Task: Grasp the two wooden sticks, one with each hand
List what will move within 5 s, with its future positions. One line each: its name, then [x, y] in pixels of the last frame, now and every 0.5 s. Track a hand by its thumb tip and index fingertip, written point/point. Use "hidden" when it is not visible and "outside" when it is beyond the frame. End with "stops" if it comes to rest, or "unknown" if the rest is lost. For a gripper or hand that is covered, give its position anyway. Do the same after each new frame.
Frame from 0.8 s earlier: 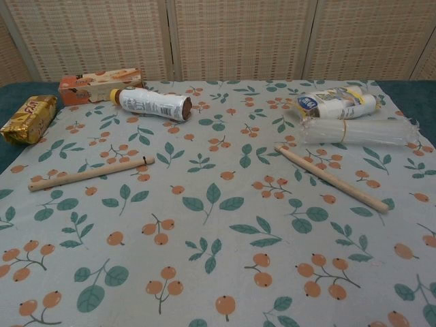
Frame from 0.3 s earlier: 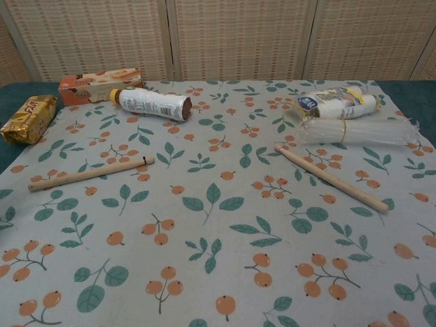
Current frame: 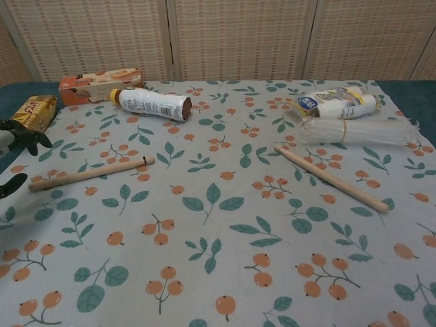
wooden stick with black band: [91, 174] [91, 174] [91, 174] [91, 173] [91, 166] [94, 156] [98, 151] [94, 151] [91, 148] [89, 146] [87, 146]
left robot hand: [26, 176]/[50, 146] [54, 186]/[75, 161] [62, 184]/[75, 167] [63, 185]/[74, 171] [64, 180]/[73, 166] [68, 170]/[77, 156] [72, 165]/[81, 152] [67, 165]/[76, 152] [62, 163]/[72, 150] [59, 162]/[69, 149] [58, 162]/[68, 148]
right robot hand: outside outside outside outside outside outside [374, 198]/[361, 166] [361, 202]/[351, 173] [347, 206]/[338, 179] [353, 208]/[342, 182] [353, 204]/[345, 186]

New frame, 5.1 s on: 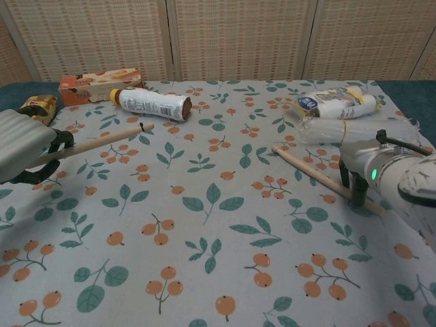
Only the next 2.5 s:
wooden stick with black band: [87, 146] [87, 146] [89, 149] [90, 150] [81, 138] [84, 102]
plain wooden stick: [328, 182] [324, 184] [332, 185] [333, 181] [332, 160] [281, 129]
left robot hand: [58, 161]/[67, 148] [59, 162]/[68, 149] [60, 164]/[69, 151] [61, 165]/[71, 151] [53, 154]/[63, 140] [59, 119]/[68, 104]
right robot hand: [353, 204]/[346, 187] [352, 202]/[347, 187] [365, 204]/[360, 189] [361, 201]/[357, 186] [359, 184]/[357, 168] [312, 163]/[311, 147]

